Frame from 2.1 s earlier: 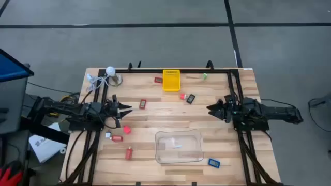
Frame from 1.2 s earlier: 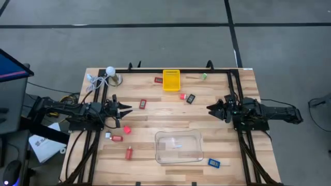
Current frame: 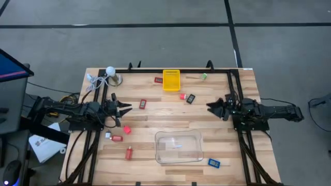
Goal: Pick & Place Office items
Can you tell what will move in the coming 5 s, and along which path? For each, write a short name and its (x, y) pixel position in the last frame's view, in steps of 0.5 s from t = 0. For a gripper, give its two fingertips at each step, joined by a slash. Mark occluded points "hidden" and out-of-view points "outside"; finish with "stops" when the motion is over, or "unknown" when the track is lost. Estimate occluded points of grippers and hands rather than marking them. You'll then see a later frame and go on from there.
robot's left gripper: (132, 105)/(133, 108) (123, 96)/(122, 99) (124, 113)/(123, 116) (135, 132)/(133, 135) (123, 152)/(120, 155) (132, 150)/(129, 154) (128, 142)/(126, 146) (117, 155)/(114, 159) (115, 156)/(112, 160) (115, 156)/(112, 160) (117, 153)/(115, 157)
robot's right gripper: (208, 111)/(206, 106) (234, 139)/(223, 129) (238, 176)/(225, 164) outside/(204, 179) outside/(221, 178) outside/(212, 176) (211, 175)/(212, 165) outside/(215, 176) (216, 180)/(219, 169) (212, 175)/(215, 164) (213, 181)/(216, 168)

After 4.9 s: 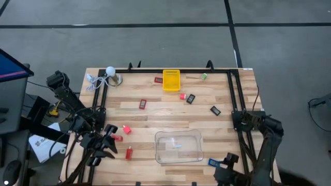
blue rectangular eraser: (214, 163) (214, 163) (214, 163) (214, 163) (214, 163) (216, 163) (217, 157) (204, 137) (179, 109) (178, 84) (168, 81)
robot's left gripper: (116, 154)/(114, 158) (117, 152)/(115, 157) (118, 153)/(116, 157) (118, 153)/(116, 157) (118, 153)/(116, 158) (119, 153)/(116, 158) (119, 153)/(117, 158) (128, 146)/(126, 150) (137, 138)/(136, 142) stops
robot's right gripper: (214, 176)/(217, 163) (214, 172)/(216, 161) (216, 169)/(218, 159) (215, 170)/(218, 160) (213, 168)/(215, 159) (215, 165)/(216, 161) (220, 161)/(222, 157) (203, 138)/(206, 132) (178, 110)/(181, 105) (178, 87)/(180, 83) (167, 82)/(169, 79)

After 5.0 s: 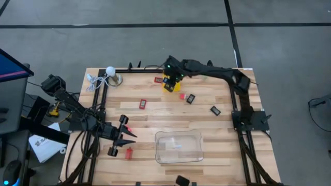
blue rectangular eraser: (168, 81) (171, 80) (174, 79) (172, 80) (171, 81) (171, 84) stops
robot's right gripper: (167, 82)/(169, 79) (172, 77)/(174, 74) (174, 79)/(176, 77) (172, 81)/(174, 78) (170, 80)/(172, 77) (170, 82)/(172, 78) (182, 86)/(184, 81) (200, 93)/(204, 89) (211, 105)/(215, 100) (211, 113)/(216, 108) (213, 115)/(219, 110)

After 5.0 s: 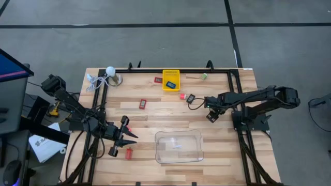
black rectangular eraser: hidden hidden hidden (191, 104) (171, 84) (171, 79) stops
robot's right gripper: (213, 115)/(219, 110) (213, 115)/(218, 110) (213, 114)/(216, 112) (189, 107)/(192, 104) (169, 86)/(171, 83) (172, 81)/(174, 79) (173, 82)/(175, 79) (170, 81)/(173, 77) (171, 81)/(174, 77) (180, 85)/(182, 80) (186, 90)/(188, 84)

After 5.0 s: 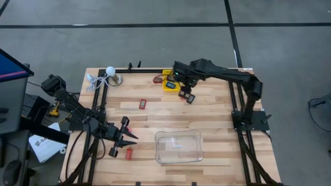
black rectangular eraser: (191, 99) (191, 99) (191, 99) (191, 99) (189, 102) (188, 104) (188, 105) (188, 105) (188, 105) (188, 104) (188, 109)
robot's right gripper: (186, 90)/(188, 84) (200, 89)/(204, 85) (198, 90)/(198, 90) (193, 90)/(193, 90) (192, 93)/(192, 93) (194, 100)/(194, 100) (192, 103)/(192, 103) (190, 111)/(193, 104) (189, 110)/(193, 102) (188, 107)/(191, 101) (190, 112)/(191, 108)

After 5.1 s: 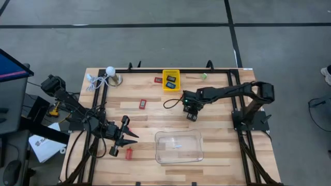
black rectangular eraser: (188, 110) (178, 95) (167, 76) (168, 78) (169, 78) stops
robot's left gripper: (139, 138)/(137, 142) (138, 137)/(137, 141) (138, 137)/(137, 141) (138, 138)/(136, 142) (137, 138)/(136, 143) (137, 139)/(136, 143) (141, 127)/(141, 131) (142, 113)/(143, 117) (147, 73)/(149, 76) (149, 65)/(152, 70) (153, 71)/(155, 76)
robot's right gripper: (190, 113)/(191, 109) (179, 97)/(180, 93) (168, 79)/(170, 77) (169, 79)/(172, 77) (171, 80)/(173, 77) (171, 80)/(175, 75) (173, 100)/(175, 94) (184, 132)/(187, 123) (195, 142)/(199, 133) (199, 148)/(203, 139) (202, 152)/(206, 144)

